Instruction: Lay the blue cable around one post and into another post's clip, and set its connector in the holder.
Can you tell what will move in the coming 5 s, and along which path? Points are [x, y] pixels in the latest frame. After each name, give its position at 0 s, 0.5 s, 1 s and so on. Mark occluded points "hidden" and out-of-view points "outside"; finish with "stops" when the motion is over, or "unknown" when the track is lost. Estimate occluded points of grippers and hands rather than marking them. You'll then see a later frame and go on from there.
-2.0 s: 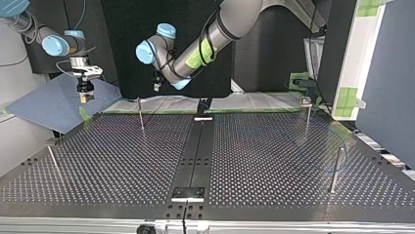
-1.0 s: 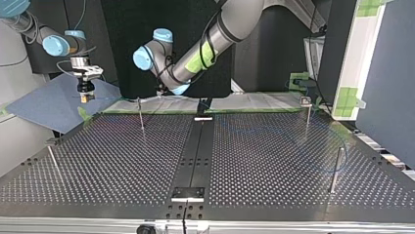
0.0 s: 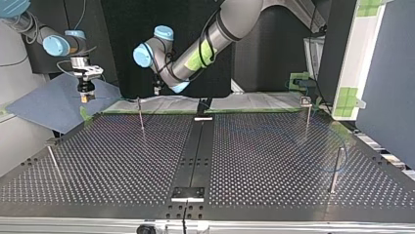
robot's left gripper: [159, 90] [159, 91] [159, 94] [154, 88] [143, 84] [145, 91] [154, 107] [170, 122] [173, 121] [180, 117] [187, 102]
robot's right gripper: [88, 99] [88, 99] [88, 99] [88, 99] [86, 98] [84, 104] [80, 108] [81, 107] stops

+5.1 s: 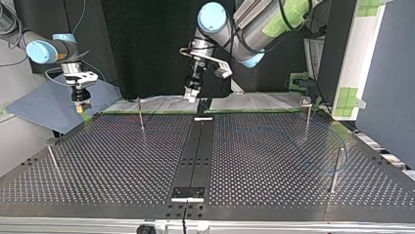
blue cable: [233, 130] [233, 130] [233, 130] [229, 128] [225, 124] [220, 121] stops
robot's left gripper: [189, 98] [198, 85] [207, 73] [217, 58] [228, 44] [239, 27] [244, 22] [241, 25] [238, 31] [235, 36] [231, 44]
robot's right gripper: [84, 108] [85, 109] [81, 116] [71, 122] [53, 128] [35, 127] [42, 125] [47, 127] [49, 127] [48, 130] [47, 131]

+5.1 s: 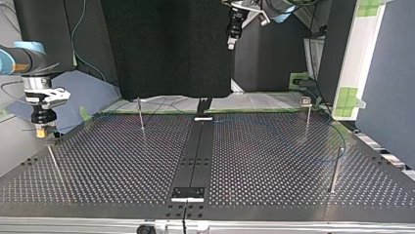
robot's right gripper: [46, 131] [48, 131] [52, 133] [50, 135] [50, 135] [52, 135] stops

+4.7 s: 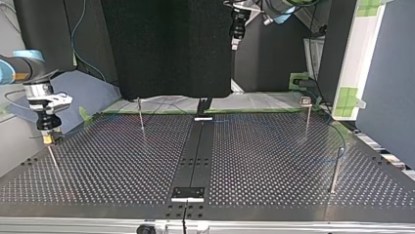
robot's right gripper: [53, 137] [52, 138] [52, 139] [51, 139] [52, 139] [53, 139] [53, 139] [51, 139] [48, 139] [46, 139] [43, 138]

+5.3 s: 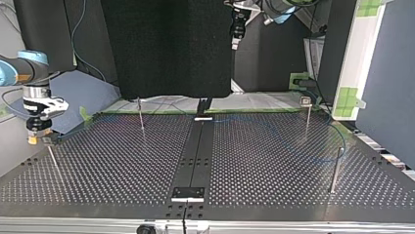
robot's left gripper: [234, 45] [234, 45] [234, 45] [234, 45] [234, 44] [235, 42] [227, 47] [220, 59] [223, 73] [236, 71] [248, 75]
robot's right gripper: [41, 137] [36, 136] [28, 132] [16, 125] [31, 122] [66, 108] [92, 108] [120, 101] [142, 93] [166, 84] [172, 80]

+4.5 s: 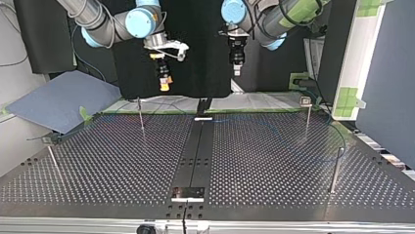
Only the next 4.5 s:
robot's left gripper: [236, 71] [248, 75] stops

